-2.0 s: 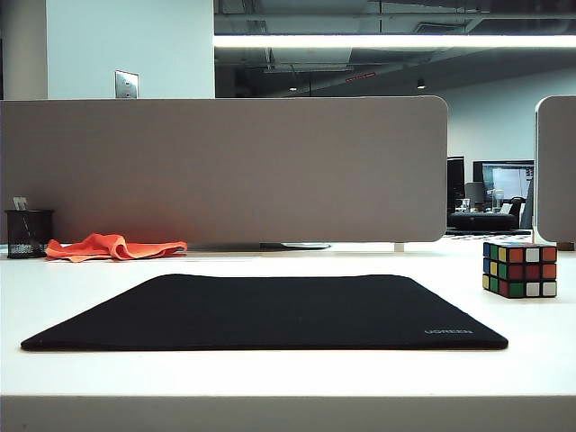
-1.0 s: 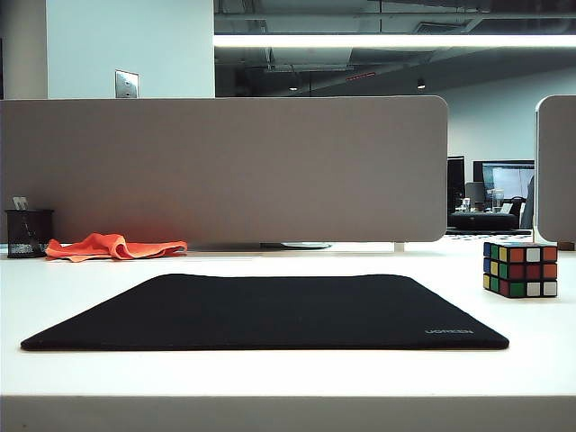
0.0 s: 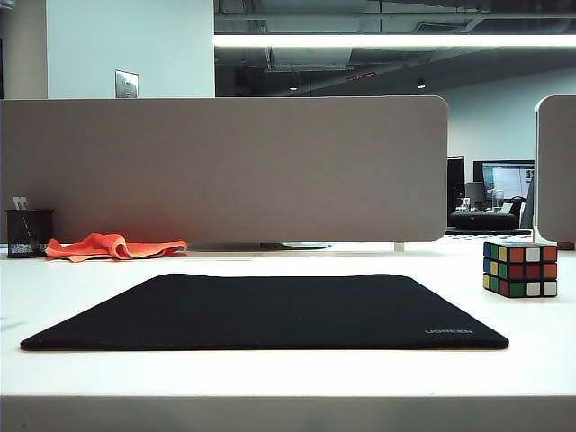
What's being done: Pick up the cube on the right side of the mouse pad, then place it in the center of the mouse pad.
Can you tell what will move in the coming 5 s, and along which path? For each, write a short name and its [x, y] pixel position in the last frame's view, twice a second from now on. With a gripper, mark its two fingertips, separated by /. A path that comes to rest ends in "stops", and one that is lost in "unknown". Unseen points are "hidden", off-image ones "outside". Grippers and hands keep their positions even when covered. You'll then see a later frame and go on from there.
Rubik's cube: [520, 270] [520, 270] [520, 270] [520, 270] [520, 270] [520, 270] [522, 269] [524, 246] [471, 128] [355, 130] [312, 201]
robot's left gripper: [12, 2]/outside [97, 26]/outside [95, 35]/outside [104, 31]/outside [104, 31]/outside [103, 36]/outside [103, 38]/outside [102, 41]/[141, 1] [102, 41]/[141, 1] [88, 74]/[129, 42] [54, 107]/[103, 88]
robot's right gripper: outside [542, 74]/outside [506, 148]/outside [487, 211]/[554, 209] [490, 264]/[557, 260] [488, 267]/[554, 264] [495, 265]/[545, 263] [496, 250]/[547, 248] [444, 125]/[490, 129] [322, 95]/[364, 104] [292, 206]/[335, 210]

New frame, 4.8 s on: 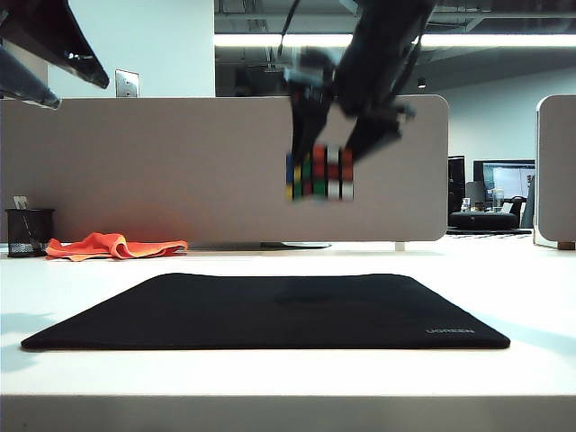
Rubik's cube: [320, 174] [301, 244] [293, 269] stops
robot's left gripper: [57, 103]/[106, 82] [53, 110]/[102, 91] [53, 110]/[102, 90] [53, 109]/[102, 90] [73, 96]/[78, 94] [72, 62]/[76, 60] [60, 118]/[64, 116] outside/[1, 116] outside outside outside
robot's right gripper: [295, 168]/[337, 174] [280, 237]/[322, 239] [262, 229]/[313, 235] [304, 129]/[323, 133] [441, 7]/[441, 7] [523, 3]/[524, 3] outside outside outside outside outside

